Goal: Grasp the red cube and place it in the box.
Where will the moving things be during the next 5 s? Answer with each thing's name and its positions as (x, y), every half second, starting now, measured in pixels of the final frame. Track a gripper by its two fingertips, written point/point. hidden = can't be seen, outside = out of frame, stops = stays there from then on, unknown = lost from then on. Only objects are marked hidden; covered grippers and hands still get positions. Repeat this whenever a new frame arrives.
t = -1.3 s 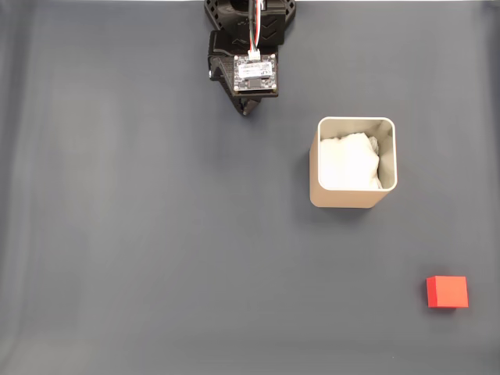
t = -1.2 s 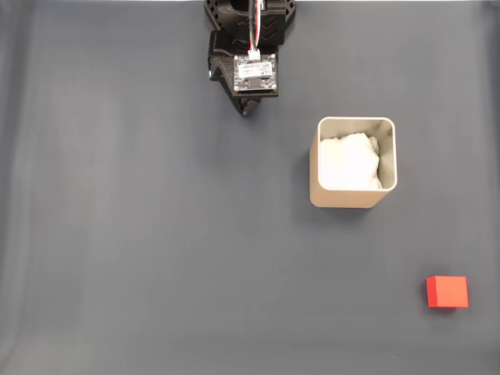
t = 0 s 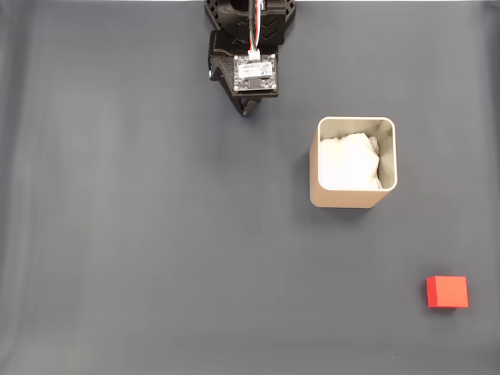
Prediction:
black robot gripper: (243, 115)/(246, 115) (243, 115)/(246, 115) (243, 115)/(246, 115) (243, 115)/(246, 115) (243, 115)/(246, 115) (244, 125)/(247, 126) (244, 146)/(249, 147) (250, 161)/(255, 162) (302, 162)/(309, 162) (365, 145)/(373, 142) (403, 155)/(412, 150)

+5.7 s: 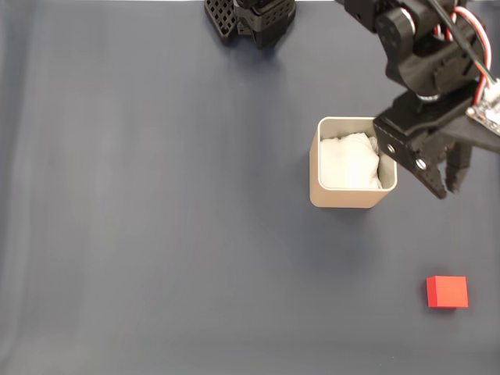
black robot gripper: (442, 198)/(454, 191) (450, 226)/(489, 202) (449, 267)/(494, 234) (418, 291)/(475, 259) (413, 304)/(472, 271) (417, 311)/(473, 277) (417, 310)/(472, 277) (422, 306)/(475, 275) (424, 309)/(473, 278) (424, 310)/(465, 285) (421, 308)/(457, 289)

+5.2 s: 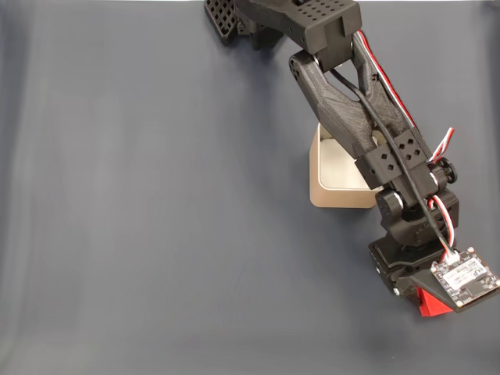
red cube: (437, 298) (437, 299) (436, 295) (440, 282) (445, 255) (432, 218) (408, 181) (386, 155) (372, 146) (362, 142) (361, 143)
black robot gripper: (420, 307)/(454, 291) (420, 307)/(453, 291) (419, 304)/(451, 287) (422, 291)/(455, 272) (425, 263)/(460, 243) (411, 227)/(448, 205) (388, 191)/(424, 170) (366, 165)/(402, 144) (352, 155)/(388, 136) (343, 152)/(380, 134) (341, 151)/(380, 132)

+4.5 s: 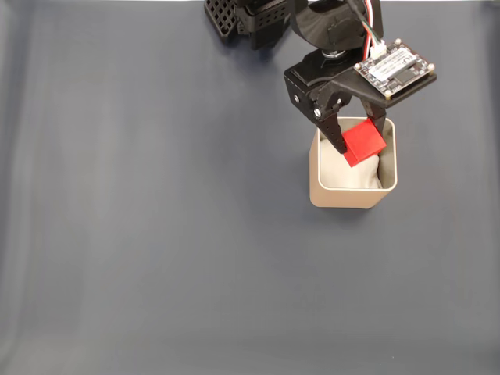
red cube: (362, 142) (361, 143) (354, 155) (345, 171) stops
black robot gripper: (343, 152)/(380, 134) (341, 151)/(380, 132) (339, 152)/(393, 123) (335, 156)/(414, 108) (335, 158)/(402, 119) (320, 162)/(353, 145) (276, 162)/(283, 160) (244, 148)/(251, 149) (240, 138)/(246, 139) (241, 126)/(245, 127) (241, 116)/(245, 117)

